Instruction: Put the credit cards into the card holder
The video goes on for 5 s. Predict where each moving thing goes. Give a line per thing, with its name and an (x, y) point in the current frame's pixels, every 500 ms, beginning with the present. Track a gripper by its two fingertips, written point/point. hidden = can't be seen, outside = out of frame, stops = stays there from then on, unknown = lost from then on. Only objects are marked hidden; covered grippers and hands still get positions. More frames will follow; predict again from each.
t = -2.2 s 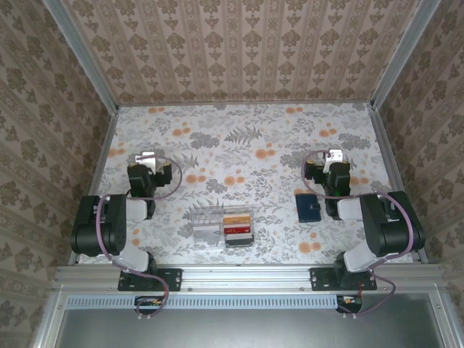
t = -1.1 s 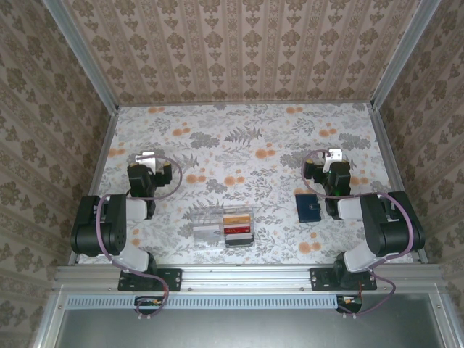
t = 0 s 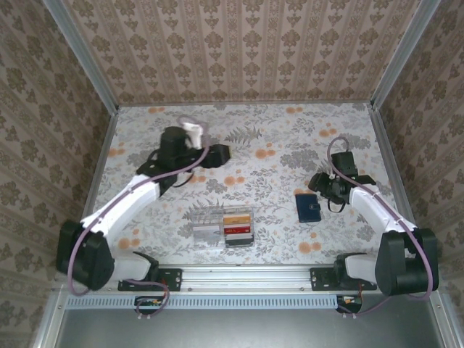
navy blue card holder: (308, 207) (303, 204) (298, 202) (296, 201) (296, 201) (295, 201) (294, 202) (295, 201) (295, 199) (293, 197) (290, 196)
robot's left gripper: (212, 149)/(229, 150) (265, 173)/(278, 176) (272, 180)/(284, 180) (277, 186)/(289, 186) (282, 190)/(293, 189) (284, 194)/(292, 193) (285, 195)/(290, 194) (289, 192)/(291, 192) (288, 190)/(290, 190) (286, 189)/(287, 189) (282, 189)/(283, 189)
robot's right gripper: (314, 185)/(327, 193) (308, 206)/(318, 213) (290, 204)/(298, 210) (300, 200)/(306, 205) (304, 199)/(308, 203) (299, 194)/(303, 197) (299, 194)/(304, 198) (299, 194)/(306, 198) (293, 197)/(302, 201) (294, 196)/(300, 198) (302, 194)/(304, 195)

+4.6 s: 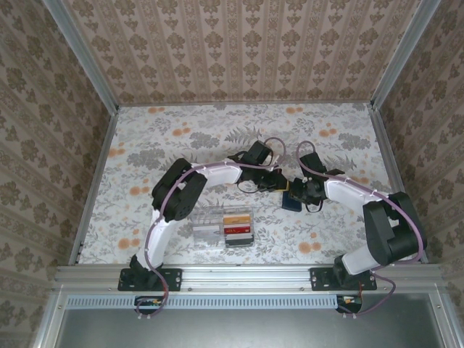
clear plastic card box: (223, 226) (223, 226) (223, 226) (223, 226) (223, 226) (223, 226) (223, 226) (223, 226) (223, 226) (222, 225) (220, 214)
black credit card: (239, 241) (239, 241) (239, 241) (239, 241) (239, 241) (239, 241) (239, 241) (239, 241) (239, 241) (238, 240) (233, 230)
robot's left gripper: (286, 189)/(286, 189) (282, 188)/(283, 188) (281, 187)/(282, 187) (281, 188)/(282, 188) (278, 191)/(283, 190) (272, 183)/(281, 182) (227, 167)/(240, 165) (180, 172)/(195, 166) (176, 177)/(191, 170) stops
robot's right gripper: (295, 196)/(299, 197) (304, 194)/(307, 195) (306, 201)/(315, 205) (307, 203)/(316, 205) (308, 195)/(319, 197) (301, 183)/(319, 187) (265, 191)/(276, 184) (236, 205)/(238, 197) (238, 210)/(239, 205) (238, 207)/(238, 207) (238, 197)/(238, 196)

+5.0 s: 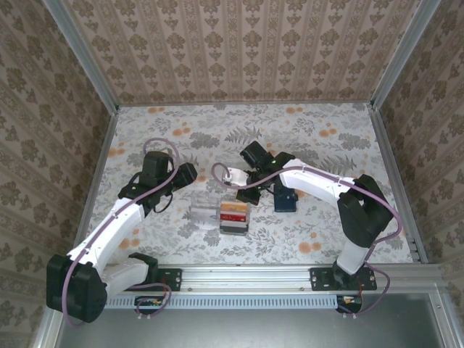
clear plastic card box: (220, 214) (232, 175) (251, 153) (251, 153) (251, 153) (251, 153) (251, 153) (252, 152) stops
black credit card: (233, 230) (236, 192) (249, 169) (249, 169) (249, 169) (249, 169) (249, 169) (249, 169) hidden hidden hidden
robot's left gripper: (177, 178)/(192, 171) (179, 178)/(193, 171) (191, 176)/(205, 170) (202, 168)/(216, 162) (192, 161)/(210, 153) (170, 168)/(190, 155) (165, 170)/(184, 156) (166, 173)/(184, 159) stops
robot's right gripper: (238, 197)/(238, 197) (251, 165)/(252, 165) (272, 149)/(272, 149) (271, 148)/(280, 145) (252, 149)/(261, 146) (245, 165)/(255, 159) (246, 166)/(255, 159) (249, 167)/(257, 160) (249, 168)/(256, 161) (250, 166)/(256, 159) (251, 164)/(256, 159)

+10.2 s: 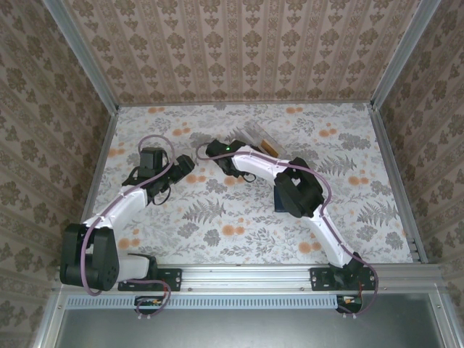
robot's left gripper: (172, 178)/(189, 164) (172, 178)/(190, 164) (172, 178)/(190, 164) (173, 178)/(190, 164) (173, 178)/(191, 164) (174, 178)/(191, 164) (174, 177)/(192, 163) (180, 172)/(196, 159) (218, 148)/(228, 137) (238, 140)/(240, 134) (238, 132)/(238, 132)
robot's right gripper: (255, 162)/(261, 154) (258, 161)/(263, 155) (258, 160)/(263, 154) (258, 159)/(263, 153) (259, 157)/(262, 154) (259, 156)/(261, 154) (257, 156)/(258, 156) (258, 152)/(258, 152) (256, 142)/(256, 142) (247, 141)/(247, 141) (247, 142)/(251, 147)

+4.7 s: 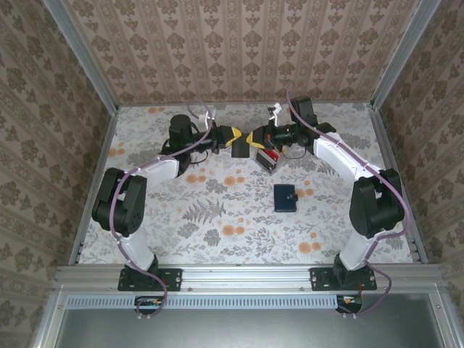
black credit card: (241, 146) (241, 142) (241, 139) (240, 140) (238, 142) (233, 147) (226, 160) (224, 165) (225, 165) (227, 163) (237, 160)
black credit card: (241, 146) (241, 142) (241, 138) (243, 138) (245, 138) (255, 139) (258, 154) (263, 162) stops
robot's left gripper: (240, 135)/(240, 135) (239, 130)/(239, 130) (238, 128)/(238, 127) (238, 130)/(238, 128) (236, 132)/(236, 129) (229, 136)/(229, 136) (219, 154)/(219, 154) (218, 156)/(218, 156) (219, 156)/(219, 155) (221, 154)/(221, 154) (232, 149)/(232, 149)
robot's right gripper: (248, 141)/(248, 141) (243, 143)/(248, 148) (242, 142)/(246, 146) (246, 140)/(249, 142) (251, 139)/(252, 139) (260, 137)/(260, 138) (261, 155)/(261, 155) (267, 159)/(267, 159) (266, 160)/(267, 159) (263, 159)/(270, 153) (275, 141)/(292, 139)

